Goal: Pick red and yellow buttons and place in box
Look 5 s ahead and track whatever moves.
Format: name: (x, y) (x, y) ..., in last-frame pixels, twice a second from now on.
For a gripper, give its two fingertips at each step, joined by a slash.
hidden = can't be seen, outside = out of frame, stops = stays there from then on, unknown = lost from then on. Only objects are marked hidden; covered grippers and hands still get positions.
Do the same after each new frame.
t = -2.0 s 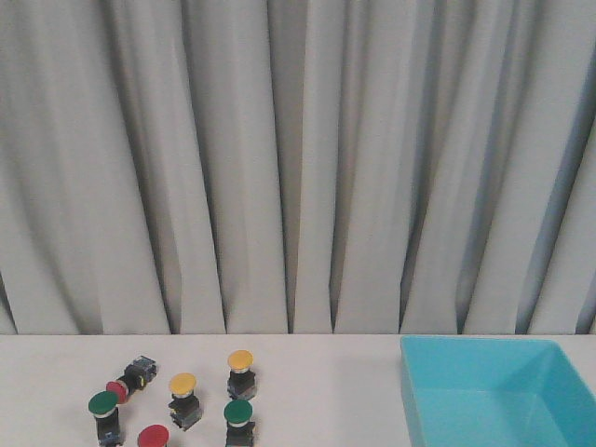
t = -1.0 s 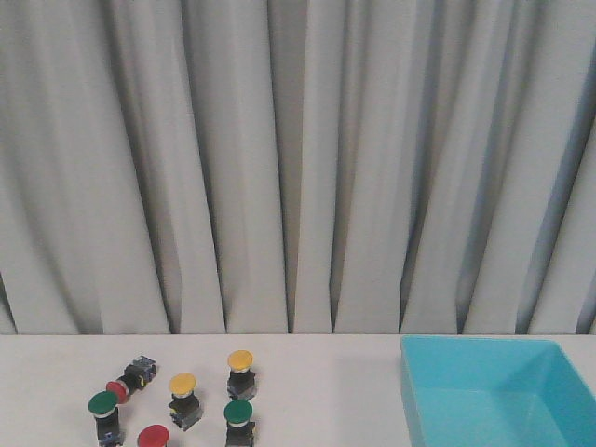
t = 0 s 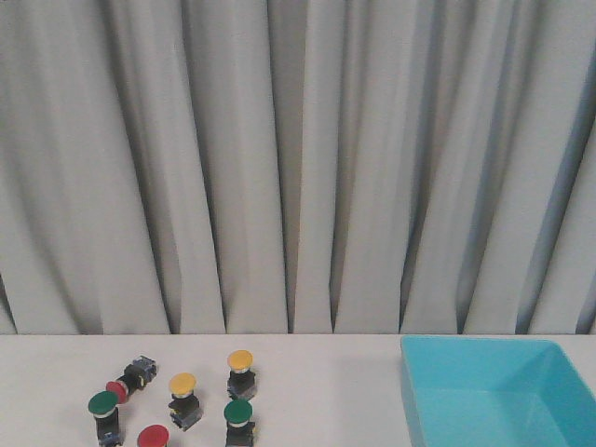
robot's left gripper: outside outside (18, 291)/(58, 292) (105, 334)/(136, 332) (110, 318)/(141, 319) (128, 371)/(156, 374) (147, 405)/(174, 411) (148, 423)/(174, 429) (148, 442)/(175, 445) (151, 443)/(172, 445) (156, 437)/(176, 441)

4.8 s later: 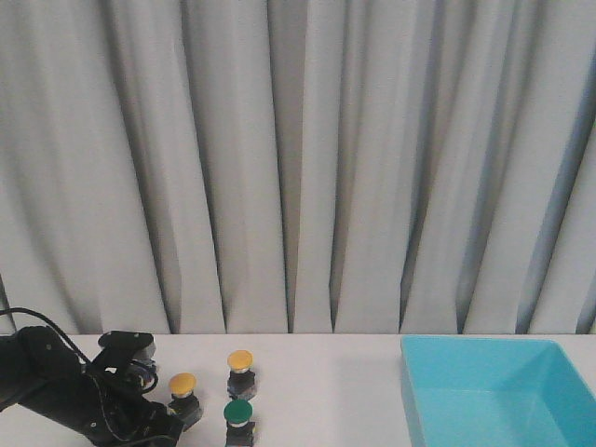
red push button: hidden (197, 359) (232, 294) (263, 247) (268, 245) (268, 245) (267, 244) (267, 245) (419, 151) (500, 216) (499, 364)
robot's left gripper: (152, 442)/(172, 445) (168, 391)/(187, 394) (215, 252)/(230, 250) (237, 217)/(248, 209) (244, 219)/(255, 211) (244, 219)/(255, 211) (244, 219)/(255, 211) (241, 223)/(253, 215) (223, 184)/(240, 181) (189, 195)/(211, 198) (176, 209)/(198, 214)
robot's right gripper: outside outside (472, 358)/(508, 331) (408, 323)/(437, 279) (299, 301)/(335, 258) (258, 278)/(292, 241) (260, 274)/(282, 250) (263, 273)/(284, 250) (364, 192)/(390, 175) (521, 193)/(549, 187) (503, 427)/(525, 427)

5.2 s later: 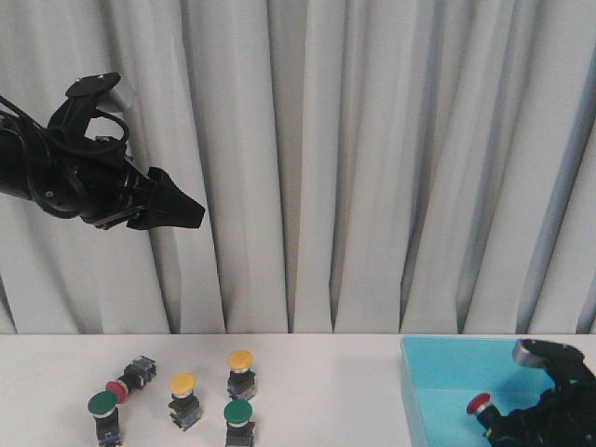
red push button: (490, 417) (477, 440) stops
robot's left gripper: (176, 212)/(199, 217) (176, 213)/(199, 217) (172, 228)/(195, 234) (138, 250)/(161, 261) (149, 302)/(167, 312) (164, 338)/(181, 346) (166, 349)/(192, 359) (169, 364)/(195, 373) (172, 379)/(198, 388) (174, 378)/(199, 386) (177, 383)/(195, 389)
robot's right gripper: outside outside (485, 424)/(521, 428) (494, 319)/(500, 318) (541, 429)/(541, 429) outside outside outside stops

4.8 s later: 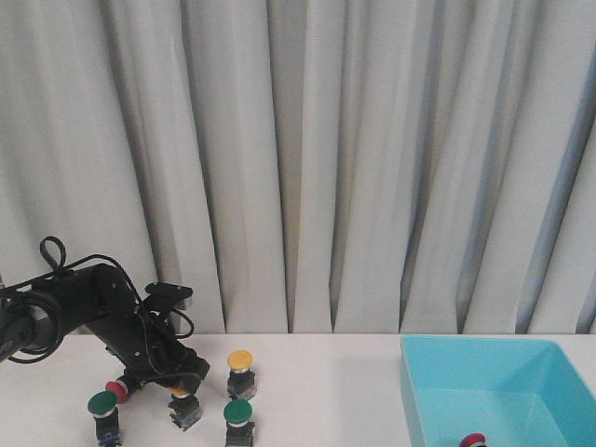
yellow push button: (184, 402) (184, 406) (186, 376) (239, 282) (297, 233) (329, 231) (335, 224) (339, 220) (339, 220) (339, 219) (346, 210)
robot's left gripper: (176, 382)/(196, 388) (177, 387)/(194, 392) (176, 368)/(194, 373) (222, 263)/(239, 260) (266, 199)/(279, 190) (311, 209)/(326, 200) (313, 198)/(328, 189) (315, 199)/(330, 189) (316, 199)/(331, 189) (315, 199)/(334, 186) (317, 193)/(338, 174)
robot's right gripper: outside outside outside (590, 352)/(593, 350) (478, 231)/(512, 205) (332, 244)/(365, 204) (329, 256)/(362, 219) (341, 242)/(360, 221) (341, 242)/(360, 221) (341, 242)/(360, 221) (352, 232)/(373, 213)

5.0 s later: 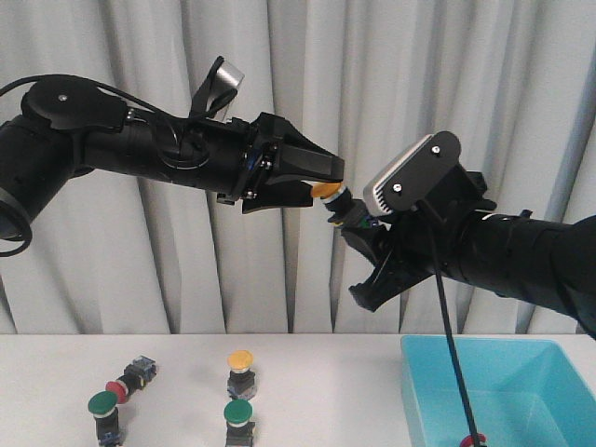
yellow push button: (346, 210) (438, 286) (512, 365) (519, 439) stops
robot's left gripper: (317, 192)/(338, 174) (275, 181)/(296, 165) (268, 188)/(286, 178) (269, 187)/(284, 179) (269, 187)/(284, 179) (263, 192)/(276, 186) (210, 150)/(210, 150) (139, 150)/(139, 150) (43, 374)/(43, 374) outside outside
robot's right gripper: (353, 232)/(374, 213) (494, 231)/(517, 220) (516, 391)/(537, 386) outside outside (525, 382)/(557, 381) (558, 250)/(558, 250) outside outside stops

